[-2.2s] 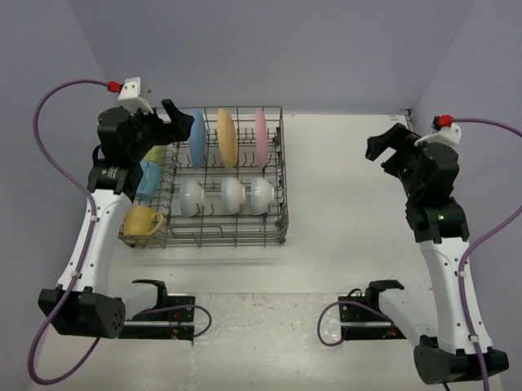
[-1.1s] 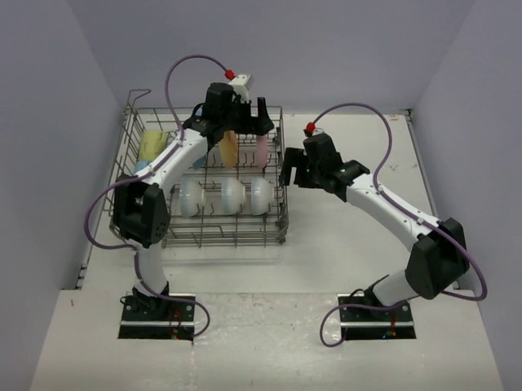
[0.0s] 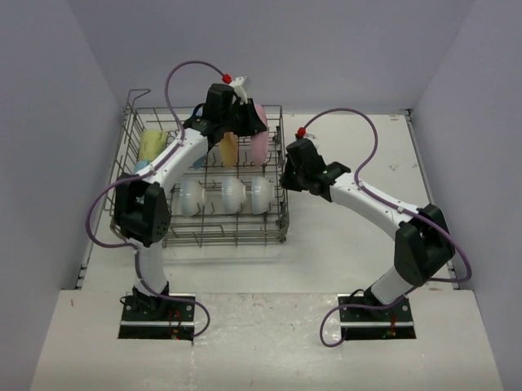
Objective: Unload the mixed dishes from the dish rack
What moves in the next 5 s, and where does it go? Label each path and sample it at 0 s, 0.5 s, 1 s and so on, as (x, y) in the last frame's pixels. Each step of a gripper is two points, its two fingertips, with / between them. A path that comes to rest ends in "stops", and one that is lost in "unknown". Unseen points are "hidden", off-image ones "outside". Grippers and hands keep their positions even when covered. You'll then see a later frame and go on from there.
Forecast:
pink plate: (259, 134) (258, 68) (262, 130) (275, 147) (293, 144) (334, 140) (344, 143) (348, 141) stops
robot's left gripper: (263, 128)/(266, 128) (258, 76)/(262, 78) (258, 146)/(258, 151) (269, 166)/(269, 170) (276, 146)/(273, 177) (222, 102)/(251, 119) (218, 120)/(246, 127) (210, 125)/(238, 128) (209, 127)/(236, 129) (220, 131)/(236, 131) (234, 130)/(237, 130)
robot's right gripper: (282, 182)/(284, 182) (277, 180)/(293, 184) (331, 125)/(358, 140) (291, 141)/(315, 153) (307, 154)/(307, 154) (362, 154)/(363, 154) (365, 147)/(367, 149) (360, 138)/(378, 154) (298, 133)/(322, 143) (276, 162)/(291, 165) (280, 165)/(284, 166)

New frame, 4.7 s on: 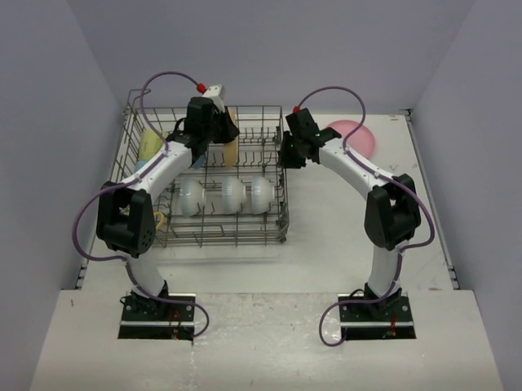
orange plate: (231, 137) (230, 134) (224, 84) (246, 97) (261, 122) (277, 130) (306, 118) (338, 129) (350, 135) (347, 138) (347, 138)
robot's left gripper: (234, 131)/(236, 131) (234, 128)/(237, 128) (235, 108)/(239, 109) (243, 106)/(246, 111) (260, 147)/(260, 152) (264, 154)/(264, 158) (247, 114)/(262, 146) (170, 100)/(198, 104) (181, 110)/(205, 114) (182, 114)/(206, 117) (187, 125)/(210, 127)
robot's right gripper: (279, 165)/(284, 166) (280, 165)/(284, 166) (280, 165)/(284, 165) (273, 145)/(299, 153) (312, 107)/(337, 121) (291, 142)/(294, 143) (322, 129)/(322, 130) (358, 141)/(359, 142) (366, 147)/(367, 147) (361, 137)/(373, 156) (322, 132)/(344, 147)

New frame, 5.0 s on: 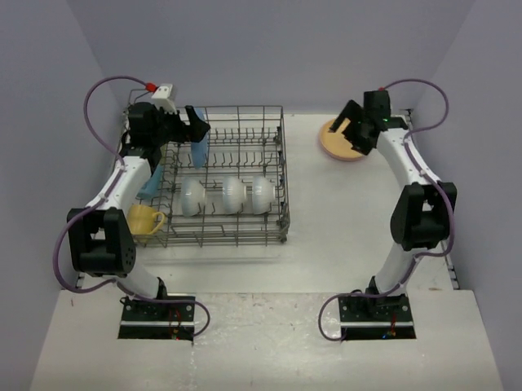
blue plate: (198, 138) (198, 138) (198, 137) (197, 133) (209, 89) (236, 121) (251, 143) (255, 145) (273, 130) (344, 121) (345, 127)
robot's left gripper: (186, 124)/(209, 126) (188, 130)/(210, 131) (197, 134)/(205, 135) (201, 131)/(203, 131) (204, 89)/(207, 91) (235, 141)/(236, 145) (246, 165)/(246, 168) (248, 165)/(247, 168) (249, 127)/(257, 161) (221, 109)/(245, 127) (227, 119)/(249, 133)
robot's right gripper: (331, 132)/(352, 147) (274, 144)/(296, 151) (281, 160)/(282, 160) (281, 160)/(282, 160) (280, 159)/(282, 160) (303, 110)/(327, 126) (275, 127)/(297, 140) (283, 149)/(284, 149) (305, 134)/(306, 135) (364, 137)/(364, 137) (365, 142)/(367, 143)

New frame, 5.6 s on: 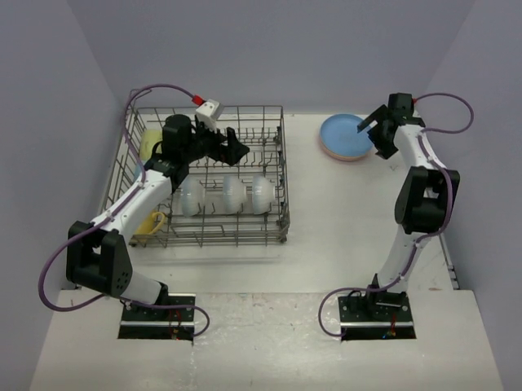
white bowl: (262, 195) (262, 195) (262, 195) (262, 195) (262, 195) (261, 197) (257, 188) (251, 168) (247, 153) (263, 148) (271, 144)
robot's left gripper: (228, 139)/(249, 149) (239, 178)/(259, 186) (242, 191)/(263, 195) (254, 198)/(273, 201) (266, 194)/(273, 195) (268, 197)/(270, 197) (261, 200)/(263, 200) (258, 170)/(258, 170) (257, 164)/(257, 164) (275, 166)/(276, 166) (281, 164)/(281, 164)
robot's right gripper: (359, 133)/(376, 152) (283, 145)/(308, 154) (282, 178)/(286, 179) (281, 178)/(283, 178) (281, 178)/(283, 178) (281, 179)/(282, 179) (279, 182)/(280, 183) (279, 180)/(280, 180) (276, 152)/(299, 161) (283, 119)/(311, 125) (282, 144)/(298, 144)

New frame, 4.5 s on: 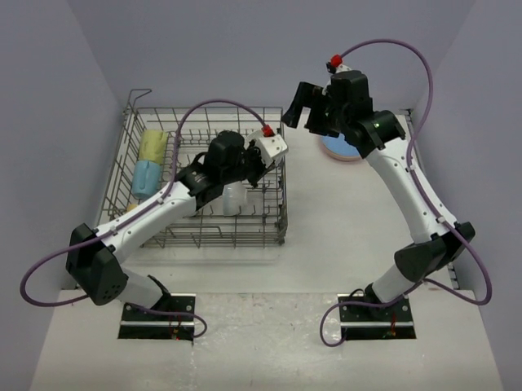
white bowl: (263, 148) (271, 144) (291, 141) (330, 166) (345, 173) (348, 174) stops
white bowl: (234, 197) (234, 197) (234, 197) (234, 197) (234, 197) (234, 197) (234, 197) (234, 197) (236, 196) (234, 197) (239, 178)
robot's left gripper: (275, 166)/(276, 166) (281, 164)/(281, 164) (289, 161)/(292, 168) (239, 141)/(265, 156) (217, 173)/(242, 178) (220, 187)/(243, 190) (222, 189)/(242, 191) (227, 192)/(246, 193) (237, 195)/(241, 196) (240, 200)/(241, 200) (243, 184)/(243, 184)
robot's right gripper: (283, 119)/(311, 125) (282, 144)/(298, 144) (290, 154)/(293, 155) (347, 180)/(349, 181) (357, 182)/(359, 183) (350, 177)/(369, 189) (326, 151)/(350, 162) (272, 173)/(286, 176) (277, 178)/(281, 179) stops

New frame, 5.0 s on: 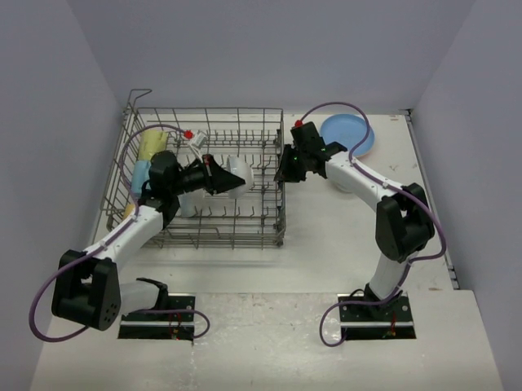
white bowl: (240, 177) (252, 160) (269, 156) (282, 156) (293, 154) (330, 157) (354, 159) (351, 167) (353, 171) (356, 173) (356, 173)
robot's left gripper: (244, 180)/(244, 180) (247, 159)/(247, 160) (273, 179)/(273, 180) (282, 185)/(282, 186) (290, 175)/(289, 184) (262, 140)/(282, 169) (202, 163)/(230, 163) (190, 178)/(218, 174) (183, 185)/(212, 181) (177, 193)/(207, 187) (174, 193)/(202, 185)
robot's right gripper: (276, 179)/(279, 180) (268, 160)/(293, 166) (288, 114)/(319, 115) (284, 152)/(312, 146) (301, 160)/(302, 160) (351, 168)/(352, 168) (367, 169)/(368, 170) (362, 177)/(363, 178) (353, 170)/(369, 180) (362, 153)/(385, 168) (351, 155)/(375, 168)

